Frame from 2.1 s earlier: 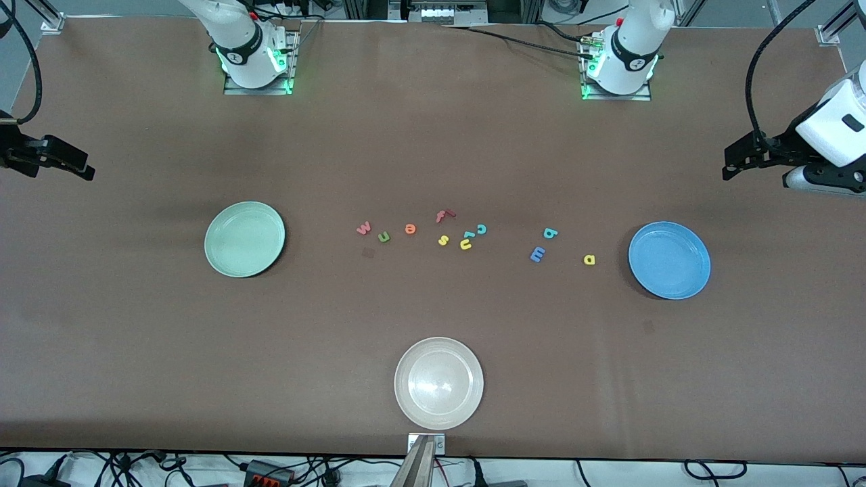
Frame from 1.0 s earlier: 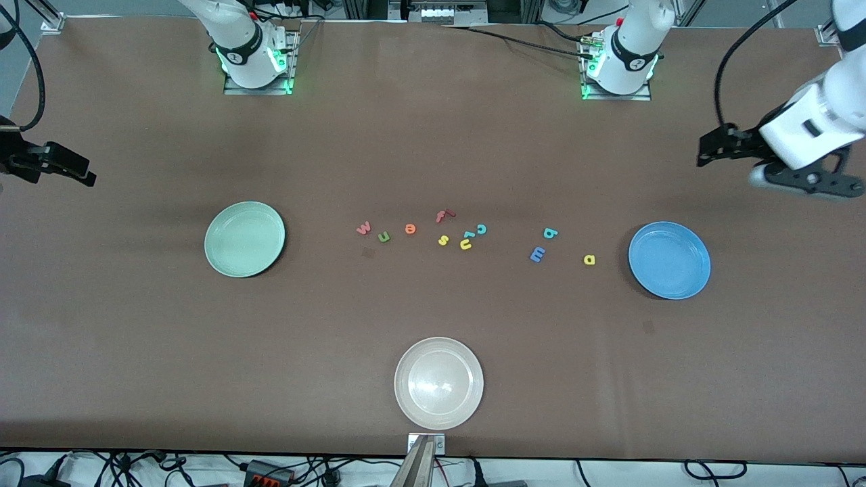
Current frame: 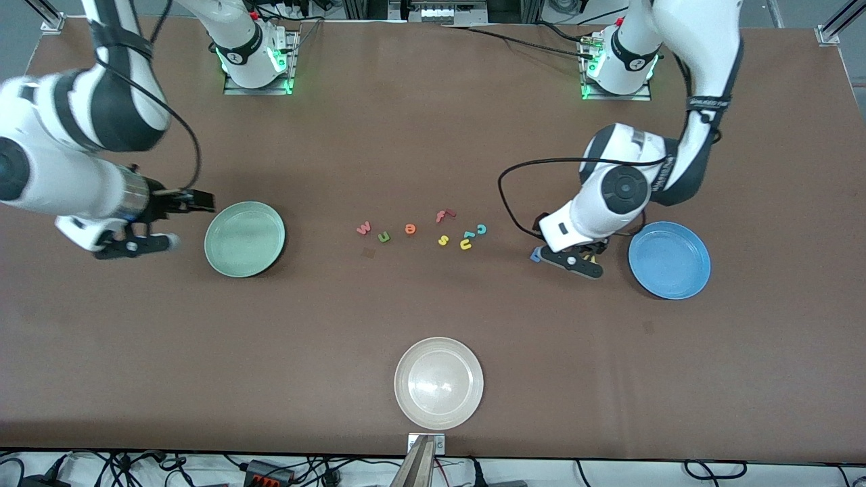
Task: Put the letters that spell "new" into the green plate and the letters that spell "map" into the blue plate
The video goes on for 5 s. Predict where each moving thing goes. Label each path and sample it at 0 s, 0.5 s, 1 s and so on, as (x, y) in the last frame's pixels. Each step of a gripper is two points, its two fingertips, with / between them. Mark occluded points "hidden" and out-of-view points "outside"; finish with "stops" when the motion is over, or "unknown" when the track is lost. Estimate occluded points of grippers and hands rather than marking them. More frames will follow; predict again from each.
blue letter m: (537, 254) hidden hidden hidden hidden hidden hidden (641, 257) hidden hidden hidden
robot's left gripper: (543, 235)/(580, 248) (523, 242)/(553, 255) (526, 252)/(544, 260) (537, 253)/(546, 257) (620, 255)/(631, 259) (645, 248)/(660, 253) (620, 247)/(655, 261) (576, 247)/(612, 252) (578, 257)/(602, 259) (581, 260)/(597, 262) (591, 257)/(602, 258)
robot's right gripper: (165, 214)/(208, 208) (246, 228)/(284, 220) (302, 224)/(339, 227) (335, 223)/(362, 236) (351, 219)/(372, 233) (353, 220)/(370, 236) (356, 222)/(371, 237) (358, 222)/(372, 235) (363, 227)/(370, 233) (324, 235)/(332, 240) (250, 238)/(260, 241)

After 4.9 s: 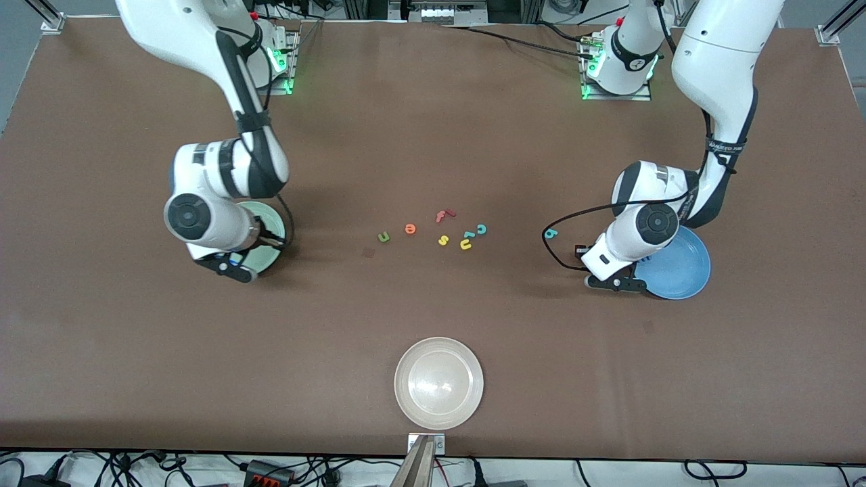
robot's left gripper: (586, 259)/(597, 260) (655, 258)/(667, 260) (670, 248)/(686, 252) (634, 238)/(670, 252) (563, 223)/(592, 248) (545, 212)/(555, 245) (549, 218)/(549, 244) (551, 226)/(550, 248) (549, 233)/(548, 243) (563, 238)/(564, 248) (633, 256)/(640, 265)
robot's right gripper: (263, 237)/(272, 241) (243, 238)/(253, 241) (237, 243)/(270, 251) (294, 246)/(331, 245) (362, 247)/(394, 236) (371, 247)/(394, 238) (375, 242)/(392, 235) (377, 240)/(387, 236) (355, 245)/(365, 242) (269, 248)/(280, 247) (240, 234)/(250, 234)

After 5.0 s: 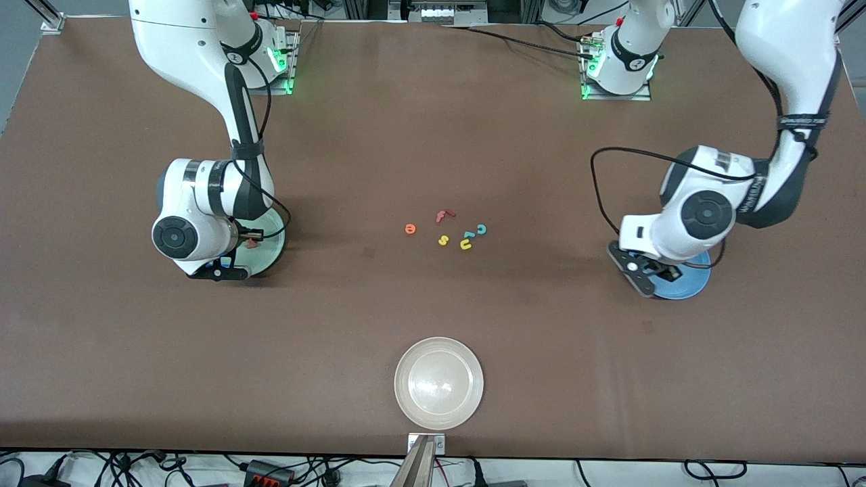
robot's left gripper: (638, 256)/(646, 265) (668, 258)/(678, 263) (661, 258)/(689, 270) (674, 252)/(717, 263) (720, 237)/(774, 247) (741, 210)/(800, 212) (735, 188)/(791, 192) (732, 188)/(789, 192) stops
robot's right gripper: (239, 233)/(249, 234) (225, 234)/(235, 234) (214, 238)/(243, 240) (291, 242)/(326, 237) (369, 239)/(398, 231) (392, 234)/(420, 228) (398, 231)/(421, 226) (397, 234)/(417, 229) (402, 235)/(412, 233) (344, 245)/(354, 244) (277, 233)/(288, 233)

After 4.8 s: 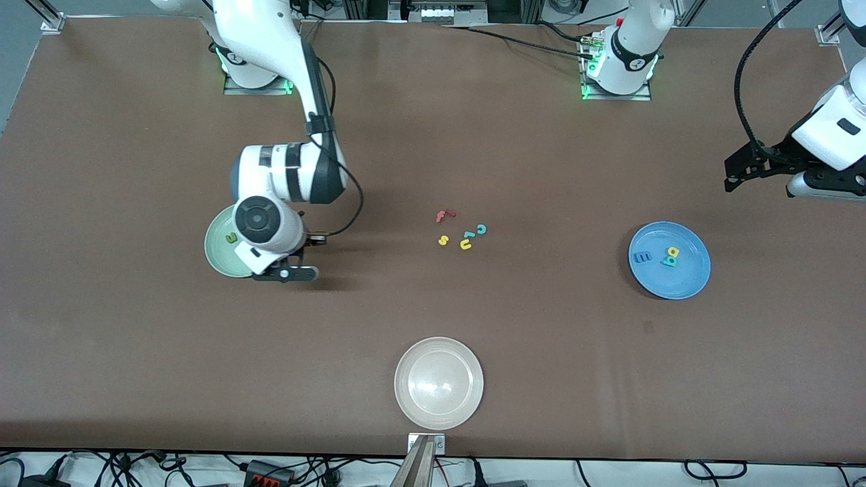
robot's right gripper: (297, 242)/(308, 242) (264, 223)/(275, 223) (258, 223)/(269, 224) (254, 228)/(265, 229) (237, 235)/(269, 238) (220, 237)/(261, 240) (219, 244)/(261, 247) (235, 243)/(276, 250) (139, 238)/(188, 246) (51, 218)/(100, 223) (13, 199)/(67, 203)

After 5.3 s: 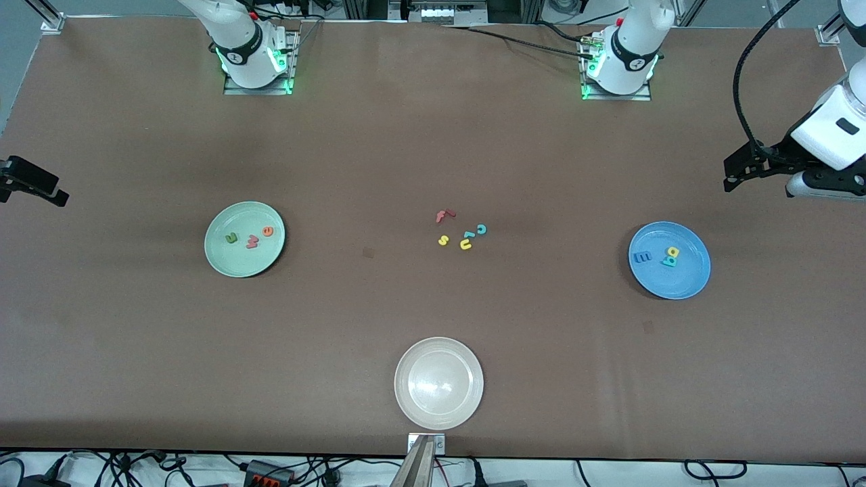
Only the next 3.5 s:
robot's right gripper: (12, 198)/(65, 202) (14, 192)/(68, 196) (28, 178)/(81, 182) (31, 168)/(85, 172) (37, 168)/(90, 171) stops

